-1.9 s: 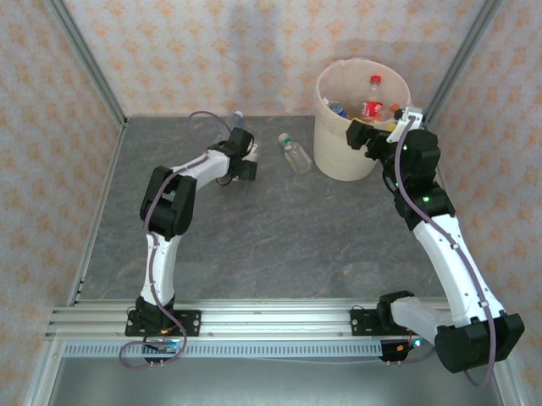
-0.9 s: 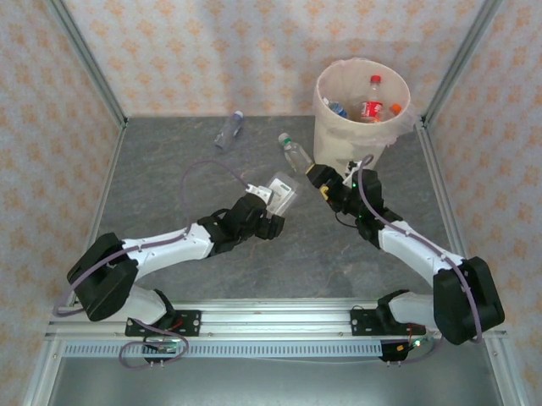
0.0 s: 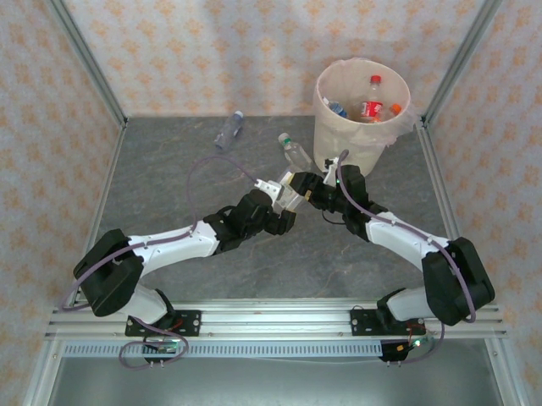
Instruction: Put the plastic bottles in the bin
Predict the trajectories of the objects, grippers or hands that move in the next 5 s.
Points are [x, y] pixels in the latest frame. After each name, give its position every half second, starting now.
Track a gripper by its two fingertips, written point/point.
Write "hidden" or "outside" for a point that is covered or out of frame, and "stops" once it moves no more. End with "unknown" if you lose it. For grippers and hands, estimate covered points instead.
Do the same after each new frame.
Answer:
square clear bottle with white label: [290, 192] [290, 189] [302, 150] [331, 87] [343, 87] [355, 87] stops
robot's left gripper: [268, 203]/[291, 212] [265, 199]/[293, 211] [212, 190]/[244, 189] [186, 201]/[218, 191] [184, 203]/[215, 193] [183, 206]/[214, 195] [183, 208]/[214, 198] [184, 209]/[215, 199] [187, 197]/[217, 187] [195, 167]/[224, 160] [201, 146]/[228, 142]
robot's right gripper: [290, 180]/[299, 188] [297, 175]/[308, 180] [308, 139]/[321, 141] [335, 79]/[350, 82] [360, 59]/[377, 64] [356, 55]/[385, 67] [353, 63]/[382, 72] [341, 69]/[366, 76] [346, 85]/[377, 91] [351, 117]/[377, 127] [327, 141]/[350, 144]

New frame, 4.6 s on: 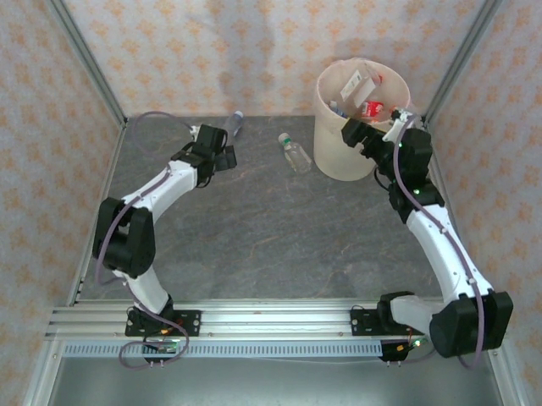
bluish bottle with pale cap: [229, 130] [229, 130] [230, 130] [230, 130] [228, 132] [227, 147] [258, 157] [291, 170] [301, 174] [305, 173] [316, 147]
robot's left gripper: [196, 161]/[226, 155] [200, 146]/[227, 142] [212, 139]/[236, 140] [215, 143]/[234, 143] [216, 144]/[228, 145] [215, 161]/[226, 161] [247, 176]/[257, 177] [276, 188]/[285, 191] [285, 191]/[293, 195] [282, 187]/[300, 197] [231, 174]/[261, 177]
robot's right gripper: [349, 121]/[373, 129] [323, 146]/[347, 148] [326, 144]/[351, 146] [328, 145]/[355, 147] [332, 144]/[360, 146] [330, 147]/[356, 149] [316, 157]/[338, 161] [301, 151]/[315, 162] [294, 155]/[304, 163] [301, 157]/[310, 162] [310, 136]/[323, 138]

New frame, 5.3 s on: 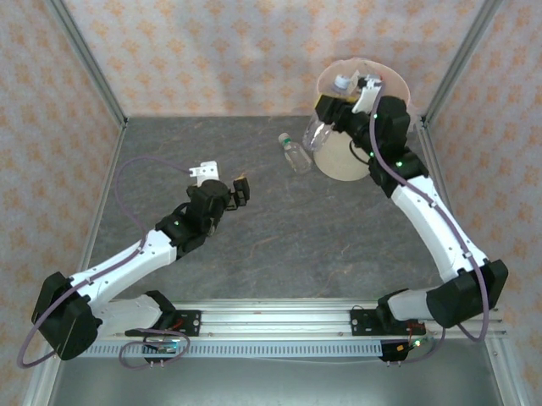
bluish bottle with pale cap: [325, 114] [362, 83] [354, 86] [346, 88] [344, 91] [344, 94] stops
robot's left gripper: [208, 183]/[240, 179] [198, 185]/[230, 179] [189, 188]/[221, 179] [182, 192]/[213, 182] [184, 195]/[216, 185] [186, 196]/[217, 187] [183, 196]/[214, 184] [170, 202]/[199, 187] [170, 205]/[198, 190] stops
robot's right gripper: [320, 97]/[336, 98] [358, 62]/[376, 67] [345, 54]/[367, 61] [342, 66]/[367, 74] [343, 86]/[361, 88] [363, 103]/[382, 102] [325, 94]/[356, 90] [283, 135]/[314, 128] [282, 157]/[310, 148] [277, 167]/[302, 156] [275, 166]/[300, 156]

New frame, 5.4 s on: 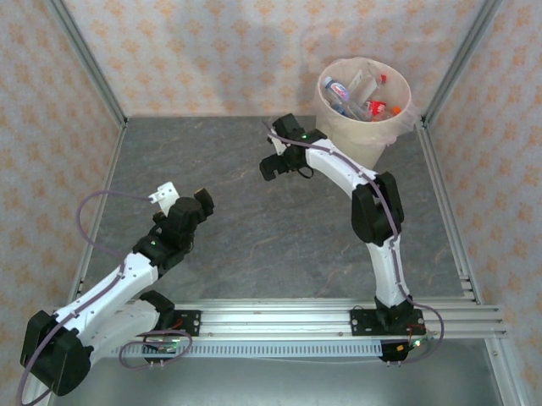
clear bottle with green neck band: [290, 152] [286, 149] [283, 147] [282, 148] [279, 155] [277, 162] [295, 145] [327, 112] [354, 87] [360, 95] [365, 101]
robot's right gripper: [268, 173]/[293, 162] [272, 162]/[298, 155] [273, 145]/[299, 153] [278, 137]/[299, 153] [279, 148]/[299, 161] [270, 160]/[285, 163] [278, 160]/[294, 160] [305, 135]/[322, 135] [350, 88]/[367, 92] [363, 81]/[382, 84] [358, 92]/[388, 86]

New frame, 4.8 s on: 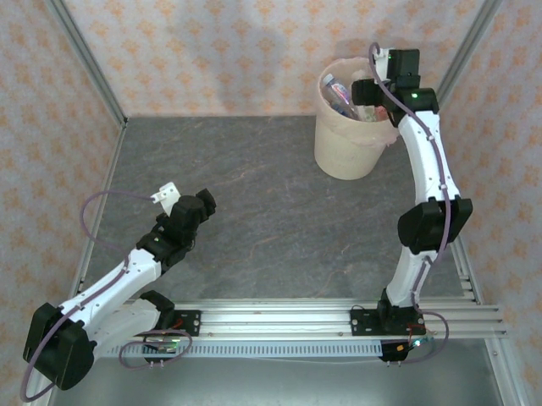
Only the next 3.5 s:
robot's left gripper: [174, 209]/[201, 193] [174, 209]/[201, 193] [171, 208]/[199, 192] [152, 194]/[182, 178] [126, 205]/[155, 188] [150, 199]/[179, 191] [156, 194]/[186, 188] [155, 194]/[185, 188]
robot's right gripper: [358, 90]/[385, 86] [367, 92]/[399, 86] [371, 98]/[406, 95] [396, 127]/[429, 141] [404, 181]/[428, 204] [386, 189]/[413, 205] [368, 186]/[396, 194] [370, 182]/[398, 190]

